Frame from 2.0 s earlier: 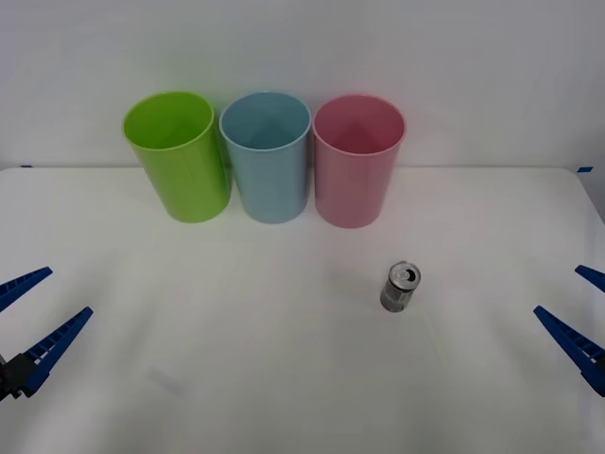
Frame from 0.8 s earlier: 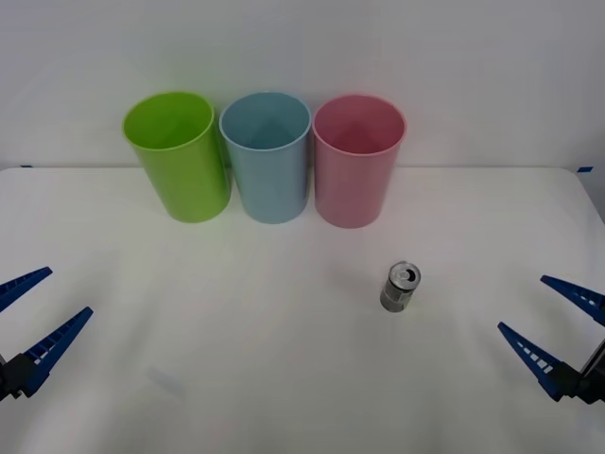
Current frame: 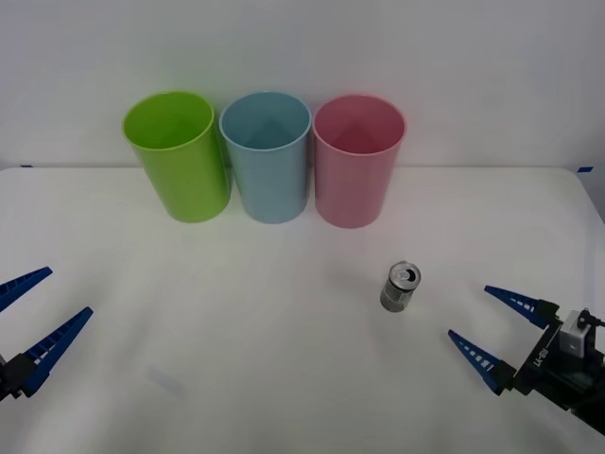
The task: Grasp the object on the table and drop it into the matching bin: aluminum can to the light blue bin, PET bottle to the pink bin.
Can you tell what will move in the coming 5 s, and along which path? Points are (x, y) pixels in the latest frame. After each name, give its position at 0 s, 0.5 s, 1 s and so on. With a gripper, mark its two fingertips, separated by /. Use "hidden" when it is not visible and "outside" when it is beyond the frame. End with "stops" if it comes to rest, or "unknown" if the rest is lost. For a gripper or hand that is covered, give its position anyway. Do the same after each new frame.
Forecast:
aluminum can: (400, 287) (400, 287) (400, 287) (400, 287) (399, 286) (398, 286) (397, 286) (402, 278) (413, 253) (418, 217) (413, 166)
robot's right gripper: (454, 330)/(487, 290) (424, 323)/(457, 286) (398, 315)/(432, 279) (378, 306)/(413, 271) (367, 298)/(403, 265) (368, 295)/(399, 267) (383, 281)/(387, 277) (386, 271)/(389, 268) (395, 246)/(399, 243) (397, 207)/(400, 204) (387, 157)/(390, 153)

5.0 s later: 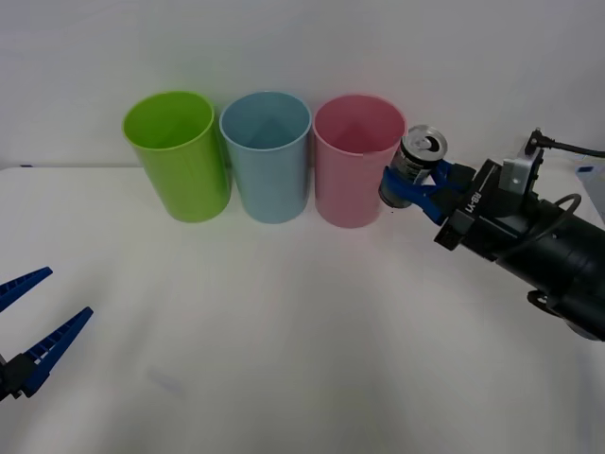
aluminum can: (413, 166) (369, 120) (314, 86) (267, 71) (262, 73) (256, 76) hidden hidden hidden hidden hidden
robot's right gripper: (387, 157)/(390, 153) (342, 111)/(345, 108) (291, 78)/(294, 76) (251, 66)/(255, 64) (238, 65)/(242, 63) (237, 67)/(244, 63) (222, 78)/(267, 51) (236, 85)/(281, 57) (265, 104)/(308, 69) (316, 148)/(357, 107) (373, 213)/(414, 170)

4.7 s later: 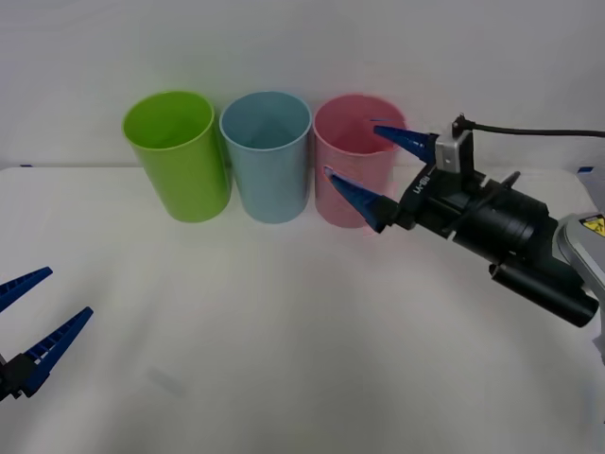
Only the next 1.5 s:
robot's right gripper: (332, 171)/(372, 128) (393, 230)/(435, 188) (431, 272)/(477, 227) (468, 311)/(511, 262)

